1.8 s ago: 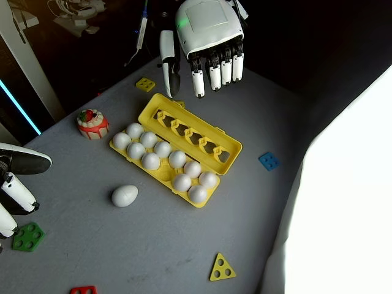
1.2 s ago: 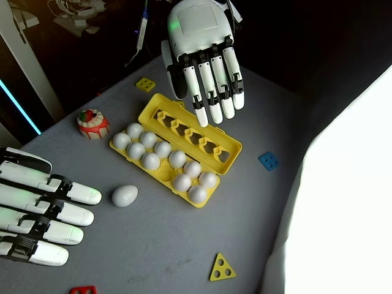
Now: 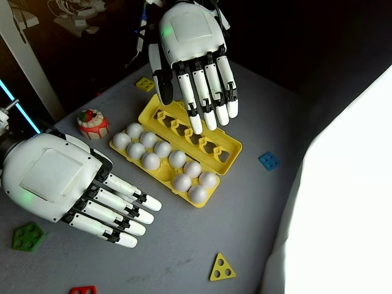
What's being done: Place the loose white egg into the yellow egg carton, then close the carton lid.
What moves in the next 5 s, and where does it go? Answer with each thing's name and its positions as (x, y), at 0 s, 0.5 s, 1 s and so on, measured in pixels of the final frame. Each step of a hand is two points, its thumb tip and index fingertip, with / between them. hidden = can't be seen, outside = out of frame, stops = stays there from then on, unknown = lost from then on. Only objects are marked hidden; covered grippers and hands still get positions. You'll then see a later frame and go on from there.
left robot hand: (111, 167)/(160, 207) (112, 171)/(160, 202) (113, 170)/(159, 194) (111, 173)/(160, 203) (112, 175)/(159, 205) (113, 177)/(158, 208) (116, 179)/(157, 210) (119, 180)/(157, 212) (120, 181)/(153, 210) (121, 181)/(145, 205) (124, 181)/(144, 203)
right robot hand: (167, 104)/(198, 133) (164, 105)/(193, 134) (171, 101)/(206, 127) (167, 101)/(201, 129) (173, 100)/(210, 126) (177, 100)/(216, 124) (172, 102)/(209, 127) (168, 104)/(203, 129) stops

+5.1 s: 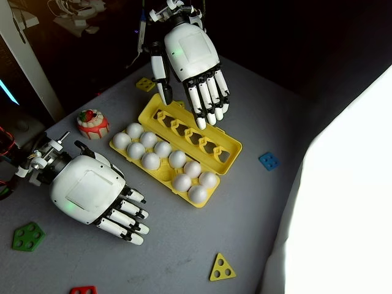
white egg: hidden hidden hidden (129, 193) (129, 188) (128, 184) (128, 179) (129, 174) (131, 174) (135, 177) (136, 178)
left robot hand: (124, 181)/(145, 202) (124, 175)/(148, 195) (129, 167)/(154, 186) (127, 171)/(164, 205) (123, 171)/(158, 204) (120, 170)/(152, 204) (119, 169)/(149, 201) (122, 164)/(150, 194) (123, 165)/(151, 195) (124, 165)/(151, 194) (127, 165)/(153, 192)
right robot hand: (168, 104)/(202, 128) (167, 104)/(203, 128) (168, 104)/(205, 128) (168, 103)/(206, 127) (168, 103)/(206, 127) (168, 103)/(205, 127) (168, 103)/(206, 127) (169, 102)/(207, 126) (169, 102)/(207, 126) (171, 102)/(209, 125) (173, 102)/(210, 125)

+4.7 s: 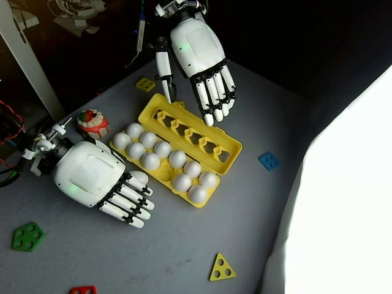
white egg: (136, 179) (136, 178) (135, 177) (135, 177) (135, 177) (135, 177) (138, 179) (141, 182) (150, 175) (164, 157) (165, 157)
left robot hand: (125, 165)/(151, 193) (128, 164)/(154, 191) (130, 164)/(157, 189) (131, 166)/(157, 193) (130, 167)/(156, 194) (130, 167)/(156, 194) (132, 169)/(157, 196) (134, 173)/(159, 198) (141, 167)/(167, 188) (154, 150)/(182, 167) (156, 151)/(183, 168)

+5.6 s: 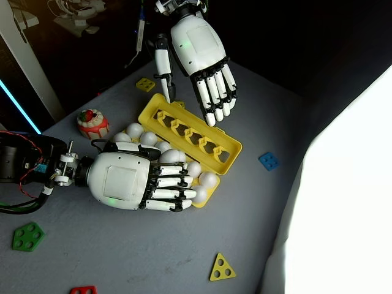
white egg: (169, 159) (170, 158) (167, 165) (165, 171) (165, 171) (165, 171) (165, 171) (165, 171) (165, 171) (165, 172) (158, 178)
left robot hand: (160, 153)/(187, 169) (161, 152)/(188, 168) (161, 148)/(194, 173) (161, 145)/(200, 178) (142, 158)/(190, 195) (101, 172)/(152, 215) (70, 171)/(124, 221) (67, 166)/(116, 219) (70, 162)/(114, 210) stops
right robot hand: (171, 102)/(212, 126) (171, 101)/(212, 125) (171, 101)/(213, 125) (172, 101)/(213, 125) (176, 100)/(218, 122) (190, 100)/(229, 116) (201, 102)/(233, 112) (193, 109)/(217, 118) (190, 114)/(208, 124) (190, 116)/(204, 125) (190, 119)/(203, 130)

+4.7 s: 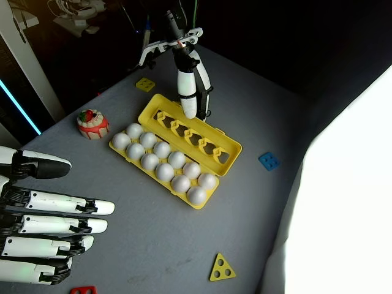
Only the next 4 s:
white egg: (164, 172) (154, 181) (153, 182) (153, 182) (153, 182) hidden hidden (153, 182) (153, 182)
yellow egg carton: (175, 151) (170, 160) (164, 164) (161, 169) (158, 171) stops
right robot hand: (190, 118)/(203, 126) (190, 121)/(203, 134) (162, 117)/(182, 136) (129, 115)/(156, 139) (97, 114)/(130, 140) (82, 115)/(115, 142) (84, 116)/(118, 144) (116, 117)/(153, 147) (154, 117)/(192, 144)

